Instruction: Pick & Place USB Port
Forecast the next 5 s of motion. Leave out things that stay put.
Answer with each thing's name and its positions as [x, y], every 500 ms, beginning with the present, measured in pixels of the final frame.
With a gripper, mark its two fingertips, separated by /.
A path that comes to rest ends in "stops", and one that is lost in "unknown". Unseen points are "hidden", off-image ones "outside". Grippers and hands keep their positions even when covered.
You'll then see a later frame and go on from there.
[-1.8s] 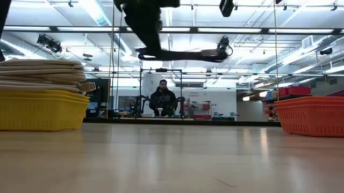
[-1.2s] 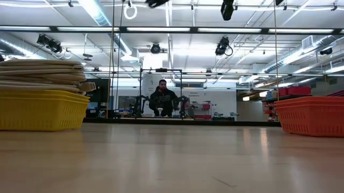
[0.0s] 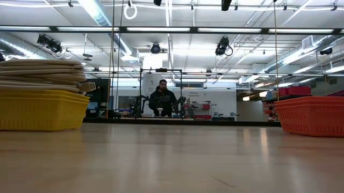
black USB hub with cable: hidden hidden [228, 16] [268, 26] [318, 38] [323, 58] [324, 74] [321, 81] [322, 82] [321, 88] [319, 93]
robot's right gripper: outside outside outside [254, 33]/[254, 34] [304, 43]/[304, 44] [322, 64]/[322, 65] [327, 84]/[327, 85] [318, 90]/[318, 91] [327, 91]/[327, 92] [335, 101]/[335, 101] [324, 104]/[323, 106]

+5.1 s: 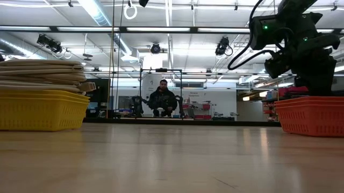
robot's left gripper: outside outside outside outside outside outside outside outside outside outside [87, 1]/outside
robot's right gripper: [325, 104]/[323, 106] [321, 102]/[320, 104] [318, 95]/[317, 97] [301, 94]/[302, 96] [292, 95]/[293, 97] [293, 99]/[294, 101] [261, 64]/[262, 68] outside outside outside outside

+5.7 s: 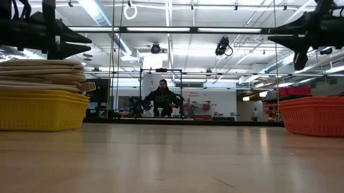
robot's left gripper: [90, 47]/[91, 41] [94, 52]/[95, 46] [94, 52]/[95, 46] [92, 66]/[95, 61] stops
robot's right gripper: [270, 30]/[269, 36] [266, 51]/[265, 57] [266, 50]/[265, 55] [262, 55]/[262, 59] stops

